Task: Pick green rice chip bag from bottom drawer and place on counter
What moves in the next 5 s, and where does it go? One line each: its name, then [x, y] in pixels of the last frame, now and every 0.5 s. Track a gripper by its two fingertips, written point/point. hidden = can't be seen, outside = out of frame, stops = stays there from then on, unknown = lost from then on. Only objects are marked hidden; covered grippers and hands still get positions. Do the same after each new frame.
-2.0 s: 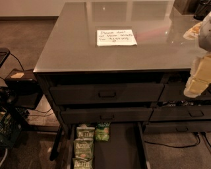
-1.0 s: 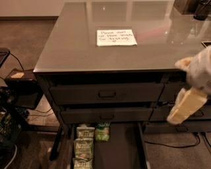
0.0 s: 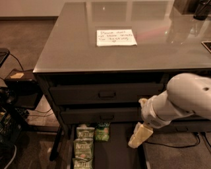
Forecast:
robot gripper: [131, 146]/[139, 101] [131, 146]/[140, 102] [128, 147]/[138, 106] [122, 149]/[134, 111] [116, 151]/[129, 119] [114, 151]/[128, 120] [110, 152]/[123, 123] [103, 153]/[116, 126] [100, 158]/[112, 133] [98, 157]/[110, 132] [97, 156]/[109, 130]

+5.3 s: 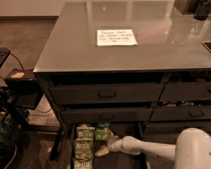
green rice chip bag: [103, 131] [103, 131] [103, 131] [102, 131] [102, 130] [102, 130] [100, 130] [100, 130] [102, 130] [106, 130] [111, 131]
robot gripper: [96, 155]/[108, 130] [94, 152]/[106, 128] [94, 148]/[106, 126] [97, 145]/[110, 125] [97, 144]/[111, 124] [96, 143]/[110, 124] [95, 141]/[106, 124] [96, 140]/[105, 125] [98, 139]/[107, 127] [103, 140]/[112, 128] [107, 141]/[117, 130]

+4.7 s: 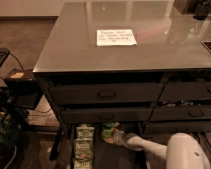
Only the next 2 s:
green rice chip bag: [108, 131] [112, 132] [115, 135] [117, 139] [119, 143]
robot gripper: [105, 140]/[114, 129] [108, 142]/[118, 131] [111, 146]/[120, 134] [114, 152]/[123, 138] [117, 158]/[127, 143]

